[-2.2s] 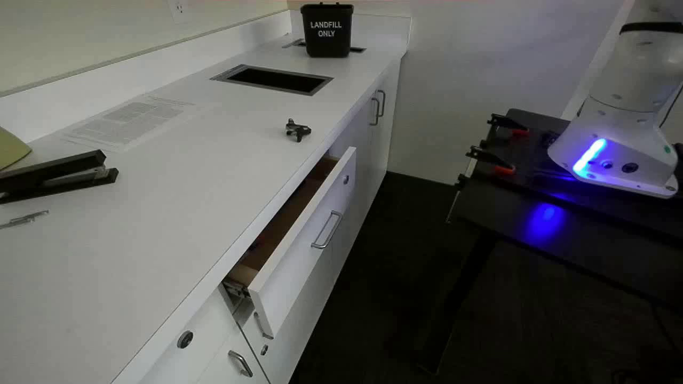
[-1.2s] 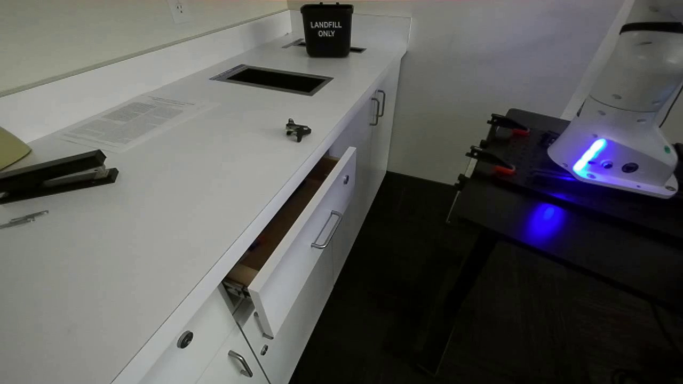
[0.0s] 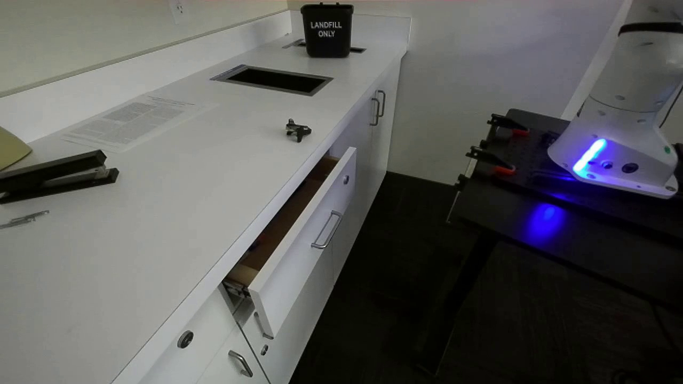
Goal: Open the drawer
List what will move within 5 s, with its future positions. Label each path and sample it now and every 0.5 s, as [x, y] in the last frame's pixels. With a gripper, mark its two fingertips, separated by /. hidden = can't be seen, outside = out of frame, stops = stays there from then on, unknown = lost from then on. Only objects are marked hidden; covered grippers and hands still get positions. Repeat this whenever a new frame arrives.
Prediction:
gripper: outside outside outside [495, 16]/[524, 63] [447, 76]/[470, 124] [439, 64]/[459, 113] [413, 93]/[422, 140] [388, 153]/[394, 195] [361, 163]/[369, 202] [336, 196]/[344, 230] [341, 217]/[348, 247]

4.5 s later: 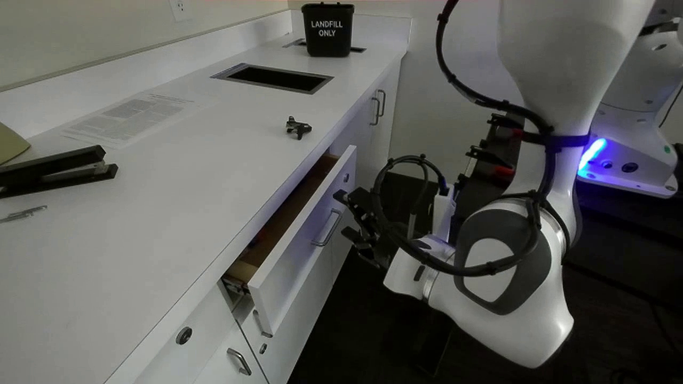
white drawer with metal handle: [292, 230] [292, 230] [292, 230] [292, 230] [292, 230] [295, 231] [308, 237] [320, 242] [334, 247] [339, 250] [341, 251]
glue stick with orange cap: hidden hidden hidden hidden hidden hidden hidden hidden [316, 273] [332, 278] [345, 283]
gripper: [337, 198]/[345, 231] [341, 217]/[348, 248] [337, 219]/[345, 249] [329, 225]/[337, 252] [323, 233]/[327, 248] [320, 235]/[320, 238] [328, 238]/[328, 241] [365, 250]/[365, 253] [396, 261]/[395, 264] [405, 265]/[405, 268] [416, 318]/[420, 343]

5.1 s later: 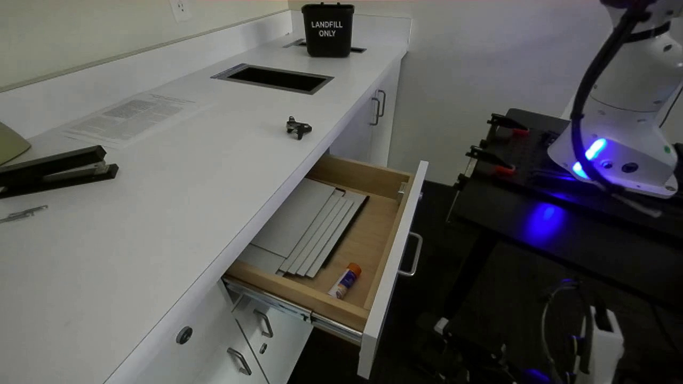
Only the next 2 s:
gripper: [420, 322]/[425, 353] [440, 299]/[461, 355] [467, 230]/[494, 290] [485, 137]/[505, 200] [486, 141]/[506, 203]

